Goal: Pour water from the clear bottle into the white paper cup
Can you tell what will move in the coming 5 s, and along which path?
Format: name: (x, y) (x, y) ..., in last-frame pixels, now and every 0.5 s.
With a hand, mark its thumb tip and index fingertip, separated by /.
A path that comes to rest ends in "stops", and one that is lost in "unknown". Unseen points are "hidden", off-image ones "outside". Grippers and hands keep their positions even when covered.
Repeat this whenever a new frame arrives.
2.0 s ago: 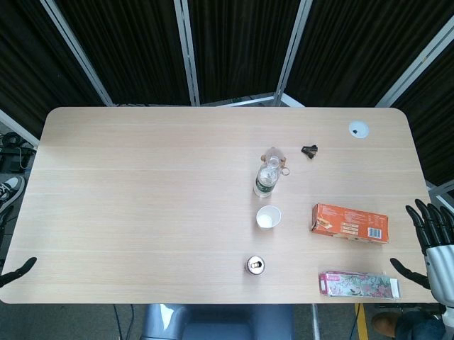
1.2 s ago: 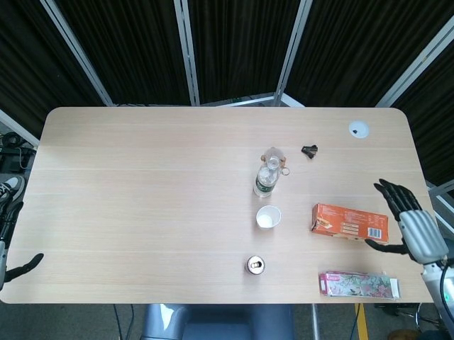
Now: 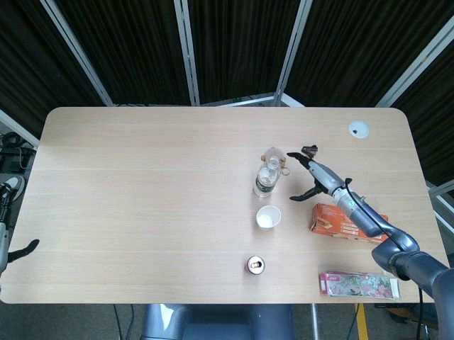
clear plastic water bottle: (267, 178) (267, 178) (267, 178) (267, 177) (266, 176) (267, 175) (279, 172) (302, 181) (315, 191) (319, 192) (319, 190)
left robot hand: (38, 241)/(16, 190) (40, 240)/(18, 190) (40, 239)/(18, 189) (40, 239)/(18, 189) (40, 239)/(18, 189) (41, 239)/(20, 188) (44, 240)/(24, 190) (48, 242)/(30, 191) stops
right robot hand: (290, 198)/(287, 154) (272, 196)/(270, 153) (258, 193)/(259, 151) (256, 189)/(258, 155) (255, 183)/(255, 160) (255, 181)/(256, 166) (267, 179)/(267, 165) (289, 191)/(288, 171) (307, 205)/(300, 180) (314, 206)/(304, 179) (315, 204)/(306, 176)

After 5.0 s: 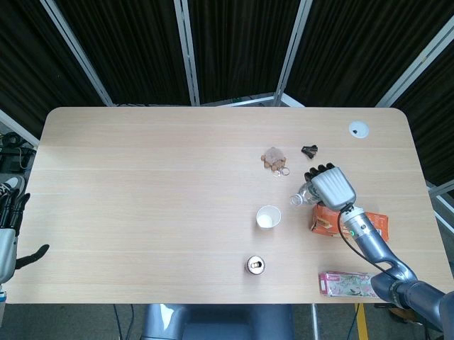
clear plastic water bottle: (319, 190) (316, 188) (313, 188) (314, 188) (315, 187) (317, 186) (317, 186) (316, 186) (308, 186) (295, 183) (283, 182)
right robot hand: (315, 204)/(306, 176) (312, 203)/(303, 175) (309, 203)/(298, 177) (310, 203)/(297, 178) (311, 202)/(298, 177) (312, 202)/(299, 177) (312, 202)/(299, 177) (311, 202)/(299, 175) (304, 202)/(295, 174) (285, 193)/(286, 171) (271, 191)/(272, 174)

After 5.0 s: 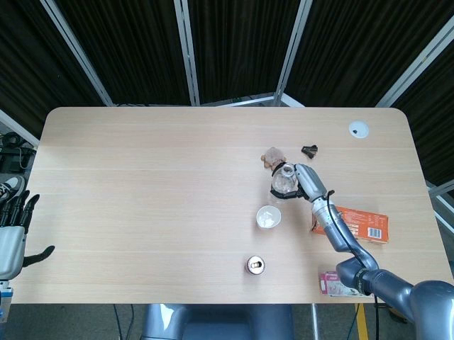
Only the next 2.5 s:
right robot hand: (271, 191)/(272, 174) (268, 194)/(269, 177) (270, 197)/(270, 174) (275, 201)/(275, 165) (283, 201)/(285, 159) (304, 203)/(305, 157)

